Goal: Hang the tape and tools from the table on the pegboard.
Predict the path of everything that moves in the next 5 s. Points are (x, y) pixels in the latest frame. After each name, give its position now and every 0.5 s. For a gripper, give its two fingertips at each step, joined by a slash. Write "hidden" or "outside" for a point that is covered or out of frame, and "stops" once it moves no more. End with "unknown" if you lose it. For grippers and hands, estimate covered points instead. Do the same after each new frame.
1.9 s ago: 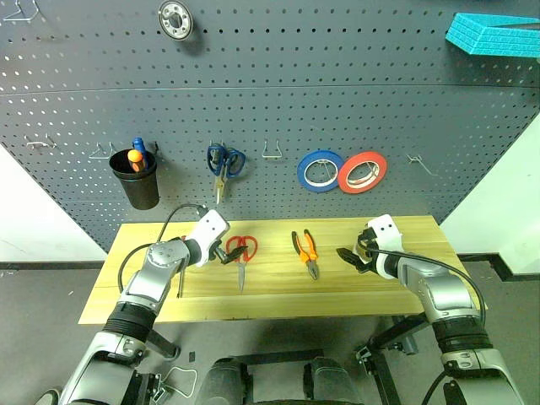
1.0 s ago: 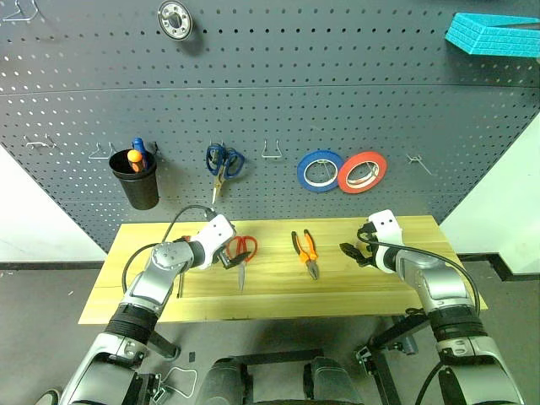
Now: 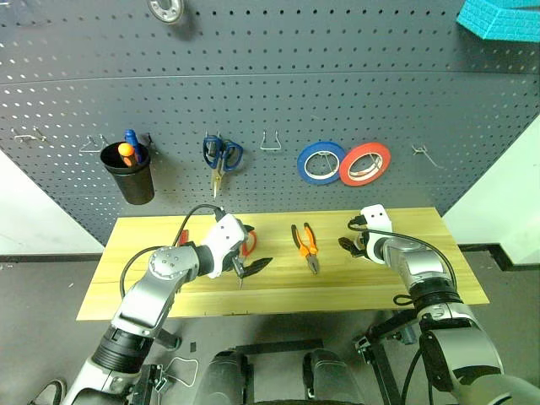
white tape roll: (369, 241) (374, 233) (375, 227) (380, 228) (392, 232) (447, 218) (480, 181) (473, 169) (457, 166) (445, 163) (423, 160)
orange and black pliers: (306, 247) (310, 239) (310, 231) (312, 231) (316, 235) (315, 243) (313, 247) stops
red-handled scissors: (240, 251) (240, 241) (239, 235) (240, 234) (244, 236) (246, 246) (246, 252) stops
red-handled screwdriver: (181, 258) (179, 248) (175, 241) (177, 240) (181, 241) hidden hidden hidden hidden hidden (187, 260)
left gripper: (254, 228)/(273, 257) (251, 243)/(270, 274) (245, 246)/(267, 277) (246, 235)/(269, 266) (254, 210)/(276, 240) (268, 181)/(291, 214) (284, 175)/(307, 211) (286, 178)/(308, 214) (284, 180)/(305, 217) (280, 184)/(302, 221) (276, 183)/(298, 219)
right gripper: (338, 240)/(356, 219) (349, 244)/(365, 224) (349, 237)/(363, 216) (358, 239)/(367, 223) (378, 241)/(386, 232) (425, 222)/(438, 218) (454, 184)/(468, 181) (447, 173)/(461, 171) (433, 170)/(446, 168) (421, 167)/(434, 165) (402, 165)/(414, 163)

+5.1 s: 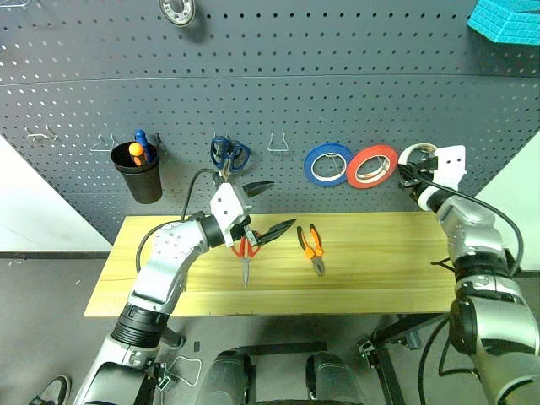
white tape roll: (418, 159) (422, 164) (428, 168) (439, 156) (450, 145) (450, 136) (448, 131) (449, 129) (451, 126) (454, 123) (455, 122)
orange and black pliers: (312, 250) (313, 250) (314, 250) (313, 241) (312, 233) (311, 228) (310, 226) (309, 225) (309, 223) (308, 221) (304, 220)
red-handled scissors: (246, 254) (246, 254) (247, 254) (245, 245) (243, 236) (239, 231) (236, 230) (236, 229) stops
red-handled screwdriver: (187, 260) (188, 260) (188, 260) (184, 250) (180, 240) (174, 237) (170, 238) (170, 237) stops
left gripper: (275, 182)/(297, 219) (272, 180)/(295, 216) (268, 181)/(292, 217) (247, 210)/(270, 241) (225, 239)/(248, 266) (226, 239)/(248, 267) (231, 235)/(254, 263) (234, 235)/(256, 264) (233, 236)/(256, 265) (231, 240)/(256, 269) (230, 240)/(255, 268)
right gripper: (398, 165)/(410, 163) (393, 175)/(412, 168) (389, 188)/(417, 179) (345, 206)/(367, 191) (302, 224)/(318, 203) (299, 233)/(308, 207) (300, 234)/(308, 206) (292, 229)/(300, 203) (292, 231)/(299, 204) stops

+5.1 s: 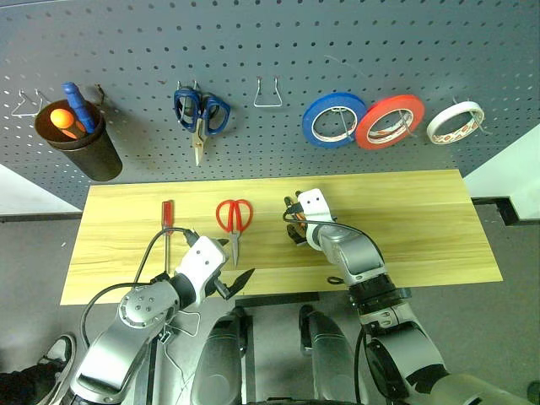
white tape roll: (456, 122) (456, 123) (461, 125) (452, 128) (450, 132) (447, 133) (443, 134) (441, 134) (439, 133) (435, 130) (435, 124)
orange and black pliers: (303, 220) (303, 219) (302, 212) (309, 193) (272, 74) (264, 70) (256, 67) (260, 57) (262, 42) (257, 39) (254, 51)
left gripper: (229, 240)/(255, 268) (229, 240)/(254, 268) (231, 223)/(257, 251) (231, 187)/(259, 215) (218, 165)/(253, 187) (217, 166)/(253, 187) (216, 166)/(253, 187) (216, 168)/(254, 187) (214, 172)/(253, 192) (213, 179)/(253, 200) (213, 183)/(252, 204)
right gripper: (289, 230)/(297, 208) (297, 227)/(304, 217) (293, 224)/(307, 214) (296, 208)/(319, 186) (251, 89)/(288, 73) (244, 85)/(276, 74) (237, 80)/(264, 76) (241, 68)/(266, 68) (241, 52)/(268, 56) (236, 48)/(263, 52) (234, 60)/(261, 61)

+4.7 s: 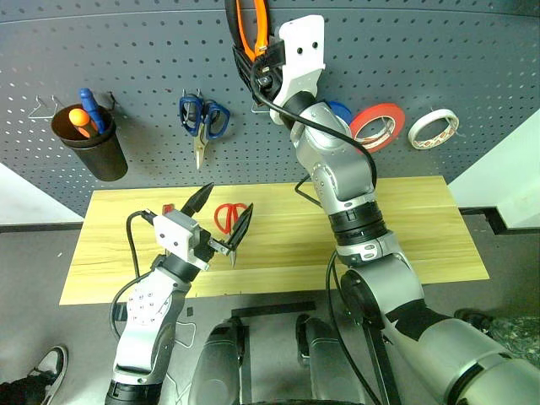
white tape roll: (433, 129) (436, 121) (436, 119) (436, 118) (441, 131) (433, 144) (422, 152) (419, 158) (417, 158) (419, 154) (426, 148)
orange and black pliers: (255, 40) (254, 59) (256, 67) (257, 74) (271, 87) (286, 104) (289, 123) (290, 131) (289, 131) (289, 128) (291, 122)
red-handled scissors: (231, 229) (229, 225) (229, 224) (229, 224) (235, 228) (237, 236) (237, 243) (238, 246) (238, 246) (237, 244) (237, 240)
red-handled screwdriver: (168, 238) (165, 235) (164, 234) (164, 233) (171, 237) hidden hidden hidden hidden (175, 251) (174, 247)
left gripper: (213, 182)/(252, 203) (213, 184)/(252, 204) (214, 178)/(254, 198) (216, 172)/(256, 192) (220, 152)/(259, 174) (226, 141)/(262, 164) (230, 138)/(266, 162) (228, 138)/(264, 163) (209, 191)/(246, 202) (196, 242)/(234, 244) (203, 257)/(240, 259)
right gripper: (234, 48)/(261, 52) (235, 68)/(261, 68) (229, 73)/(268, 64) (224, 78)/(275, 61) (252, 97)/(298, 82) (270, 105)/(314, 80) (288, 111)/(333, 90) (307, 126)/(348, 104) (303, 184)/(336, 156) (296, 227)/(325, 197) (295, 230)/(324, 201)

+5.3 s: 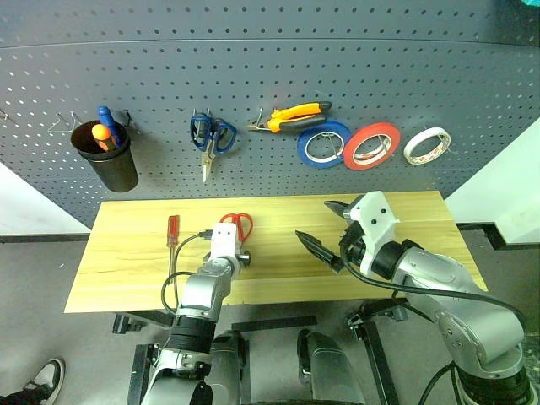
red-handled scissors: (236, 237) (237, 236) (237, 235) (238, 235) (244, 226) (245, 205) (239, 189) (226, 180) (213, 171) (213, 166) (214, 159)
left gripper: (211, 252)/(247, 255) (215, 247)/(251, 249) (219, 245)/(250, 247) (231, 248)/(241, 248) (238, 238)/(245, 239) (236, 214)/(245, 218) (228, 197)/(240, 202) (217, 188)/(229, 193) (205, 180)/(217, 183) (204, 176)/(216, 179) (206, 169)/(218, 171)
right gripper: (295, 231)/(324, 202) (297, 233)/(325, 205) (297, 234)/(326, 206) (296, 234)/(326, 205) (296, 229)/(326, 200) (299, 230)/(328, 200) (301, 235)/(328, 202) (297, 232)/(324, 195) (294, 229)/(319, 189) stops

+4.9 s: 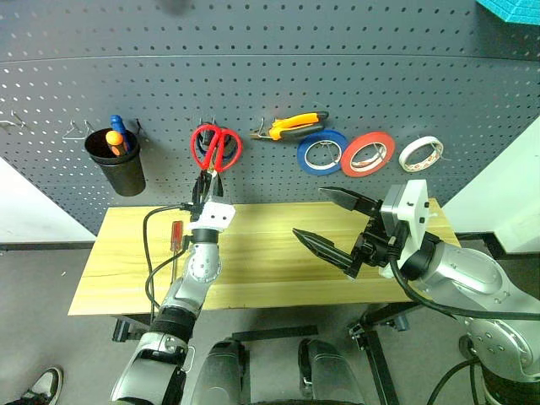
red-handled scissors: (213, 159) (218, 156) (210, 157) (211, 158) (208, 157) stops
left gripper: (205, 170)/(217, 172) (209, 165)/(222, 168) (191, 181)/(226, 188) (163, 217)/(199, 219) (162, 240)/(198, 240) (142, 216)/(181, 217) (142, 229)/(180, 230) (146, 235)/(182, 235) (150, 241)/(185, 241) (170, 245)/(177, 245) (183, 246)/(191, 246)
right gripper: (293, 229)/(318, 188) (292, 230)/(317, 190) (290, 233)/(316, 192) (292, 239)/(316, 199) (292, 246)/(315, 204) (288, 261)/(309, 218) (258, 264)/(278, 233) (267, 271)/(286, 240) (275, 278)/(294, 247) stops

